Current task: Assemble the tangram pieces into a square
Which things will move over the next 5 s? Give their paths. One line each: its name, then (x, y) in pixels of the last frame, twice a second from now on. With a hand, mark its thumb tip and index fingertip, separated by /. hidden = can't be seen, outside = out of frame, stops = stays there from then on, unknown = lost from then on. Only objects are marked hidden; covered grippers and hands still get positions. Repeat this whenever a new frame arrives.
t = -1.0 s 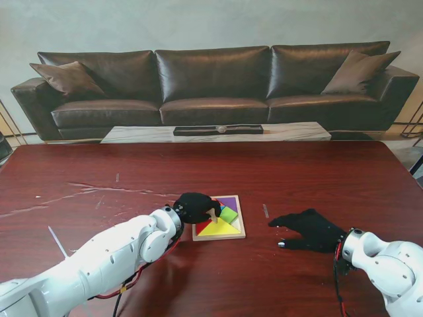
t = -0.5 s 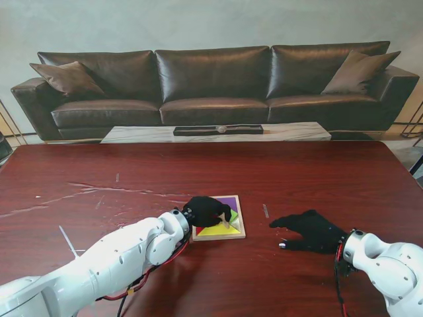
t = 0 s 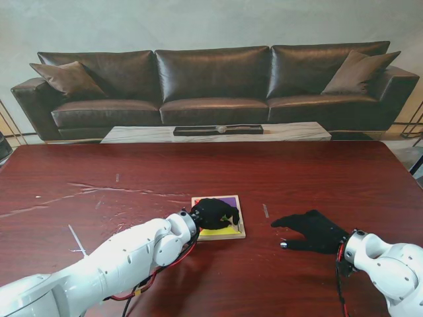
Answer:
left hand: (230, 223)/(236, 223) (232, 224)/(239, 224) (231, 221)/(238, 224) (231, 221)/(238, 225) (232, 222)/(239, 226) (232, 221)/(239, 227) (232, 207)/(241, 207) (206, 205)/(209, 194) (190, 223)/(188, 199) (182, 232)/(177, 203) (178, 237)/(172, 205)

